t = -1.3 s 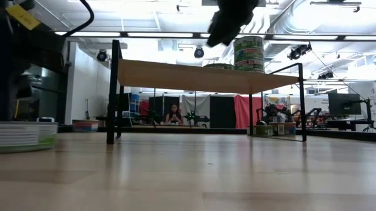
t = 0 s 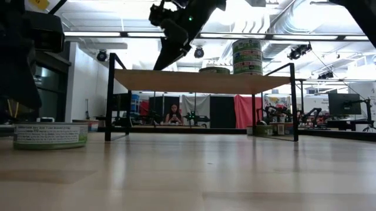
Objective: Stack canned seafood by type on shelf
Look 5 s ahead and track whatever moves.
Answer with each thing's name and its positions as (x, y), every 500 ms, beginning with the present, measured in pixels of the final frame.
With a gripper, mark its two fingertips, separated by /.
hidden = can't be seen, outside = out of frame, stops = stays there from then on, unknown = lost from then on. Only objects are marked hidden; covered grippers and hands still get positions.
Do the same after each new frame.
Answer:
green-label seafood can: (51, 136) (51, 136) (51, 136) (51, 136) (57, 136) (100, 136) (174, 138) (182, 138) (181, 138) (179, 138) (178, 138)
robot's left gripper: (38, 108)/(38, 108) (40, 107)/(40, 107) (44, 107)/(43, 107) (43, 109)/(43, 109) (43, 119)/(43, 119) (84, 130)/(84, 130) (169, 125)/(169, 125) (146, 125)/(146, 125) (152, 125)/(152, 125) (156, 106)/(156, 106) (158, 126)/(158, 126)
robot's right gripper: (155, 71)/(155, 71) (139, 44)/(139, 44) (139, 72)/(139, 72) (146, 76)/(146, 76) (162, 51)/(162, 51) (265, 73)/(265, 73) (297, 87)/(297, 87) (246, 130)/(246, 130) (215, 134)/(215, 134) (218, 131)/(218, 131) (210, 126)/(210, 126)

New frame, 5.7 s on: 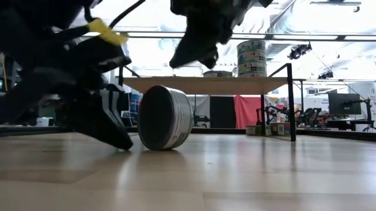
green-label seafood can: (165, 118) (154, 118) (145, 118) (142, 120) (168, 105) (224, 64) (261, 23) (259, 21) (251, 31) stops
robot's left gripper: (130, 147)/(130, 147) (67, 122)/(67, 122) (65, 117)/(65, 117) (72, 115)/(72, 115) (86, 108)/(86, 108) (93, 103)/(93, 103) (106, 104)/(106, 104) (107, 107)/(107, 107) (101, 112)/(101, 112) (101, 112)/(101, 112) (96, 114)/(96, 114)
robot's right gripper: (172, 65)/(172, 65) (145, 16)/(148, 27) (143, 72)/(161, 82) (133, 115)/(156, 121) (147, 92)/(153, 96) (283, 98)/(282, 104) (254, 4)/(256, 15) (255, 20)/(258, 28) (250, 26)/(253, 36) (251, 29)/(255, 40) (251, 30)/(256, 41)

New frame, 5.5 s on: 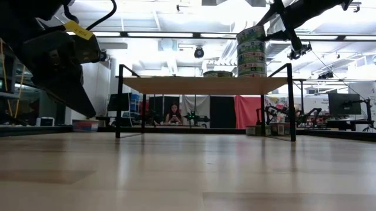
robot's left gripper: (95, 115)/(95, 115) (94, 116)/(94, 116) (94, 116)/(94, 116) (94, 115)/(94, 115) (94, 115)/(94, 115) (94, 115)/(94, 115) (89, 116)/(89, 116) (89, 115)/(89, 115) (100, 104)/(100, 104) (102, 104)/(102, 104) (95, 98)/(95, 98)
robot's right gripper: (251, 32)/(256, 42) (250, 29)/(257, 44) (252, 27)/(260, 43) (244, 30)/(254, 44) (252, 26)/(264, 40) (256, 22)/(268, 35) (256, 21)/(268, 34) (261, 26)/(274, 38) (286, 36)/(300, 47) (333, 31)/(345, 43) (337, 19)/(346, 36)

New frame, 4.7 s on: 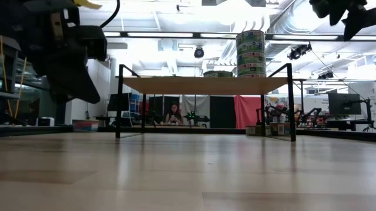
blue and pink seafood can: hidden hidden hidden hidden hidden hidden hidden (278, 135) (237, 133) stops
robot's left gripper: (98, 101)/(98, 101) (87, 90)/(87, 90) (72, 55)/(72, 55) (84, 49)/(84, 49) (100, 53)/(100, 53) (124, 45)/(124, 45) (143, 46)/(143, 46) (172, 51)/(172, 51) (201, 73)/(201, 73) (231, 112)/(231, 112) (233, 119)/(233, 119)
robot's right gripper: (334, 26)/(348, 39) (343, 12)/(348, 32) (359, 8)/(358, 10) outside outside outside outside (267, 106)/(267, 106) (261, 92)/(261, 92) (321, 111)/(321, 111) (304, 99)/(304, 99)

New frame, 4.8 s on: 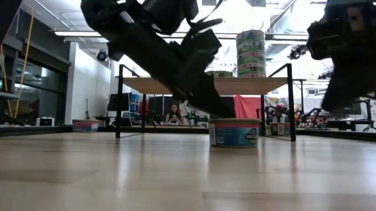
blue and pink seafood can: (234, 132) (236, 134) (236, 135) (236, 135) (236, 135) (235, 135) (227, 133) (200, 119) (174, 118) (178, 118) (179, 118)
robot's left gripper: (231, 115)/(231, 115) (245, 90)/(245, 90) (215, 77)/(215, 77) (213, 91)/(213, 91) (209, 112)/(209, 112) (211, 110)/(211, 110) (206, 121)/(206, 121) (194, 136)/(194, 136) (167, 132)/(167, 132) (142, 84)/(142, 84) (132, 38)/(132, 38)
robot's right gripper: (324, 110)/(324, 110) (290, 81)/(290, 81) (315, 90)/(315, 90) (294, 122)/(294, 122) (273, 139)/(273, 139) (265, 140)/(265, 140) (254, 130)/(254, 130) (227, 82)/(227, 82) (202, 36)/(202, 36) (196, 11)/(192, 18) (216, 68)/(188, 77)

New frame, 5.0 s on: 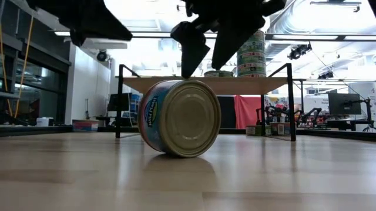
blue and pink seafood can: (179, 118) (180, 118) (179, 119) (193, 89) (191, 27) (186, 51) (187, 65) (188, 71) stops
robot's left gripper: (132, 38)/(132, 38) (137, 39)/(137, 39) (141, 37)/(141, 37) (139, 7)/(139, 7) outside outside outside outside outside outside outside
robot's right gripper: (216, 68)/(188, 77) (206, 66)/(174, 73) (211, 121)/(178, 118) (216, 109)/(199, 108) (197, 17)/(195, 20) (188, 59)/(188, 53) (192, 69)/(192, 60) (203, 65)/(198, 66) (307, 50)/(293, 66) (328, 78)/(338, 86) (305, 71)/(320, 74)

